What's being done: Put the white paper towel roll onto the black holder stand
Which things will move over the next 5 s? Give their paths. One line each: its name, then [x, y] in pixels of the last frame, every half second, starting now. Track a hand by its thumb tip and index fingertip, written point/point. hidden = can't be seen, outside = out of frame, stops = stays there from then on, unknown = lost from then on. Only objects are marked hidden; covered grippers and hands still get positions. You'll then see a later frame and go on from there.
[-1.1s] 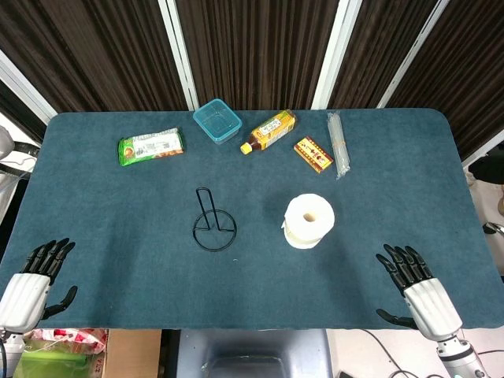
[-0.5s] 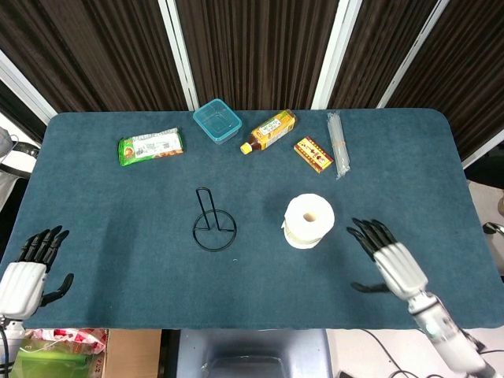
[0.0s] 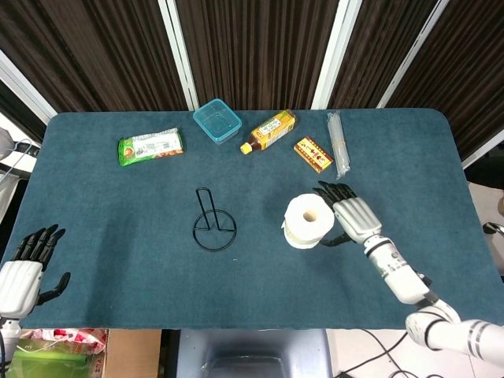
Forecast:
white paper towel roll: [308, 221] [308, 221] [306, 216] [272, 191] [216, 179] [198, 184] [200, 189] [206, 201] [212, 221] [209, 217] [209, 217]
left robot hand: [68, 272]/[65, 229] [66, 277]/[62, 234] [65, 280]/[61, 236] [69, 280]/[66, 237] [66, 277]/[62, 234] [61, 277]/[56, 233] [61, 278]/[55, 234] [62, 276]/[56, 232] [61, 276]/[55, 232] [62, 278]/[57, 235] [64, 281]/[61, 238]
right robot hand: [320, 242]/[313, 189] [313, 241]/[308, 193] [310, 233]/[304, 191] [283, 220]/[277, 161] [224, 207]/[218, 145] [202, 210]/[198, 152] [203, 212]/[201, 157] [210, 214]/[208, 156] [251, 228]/[244, 161] [331, 270]/[324, 210] [384, 298]/[388, 242]

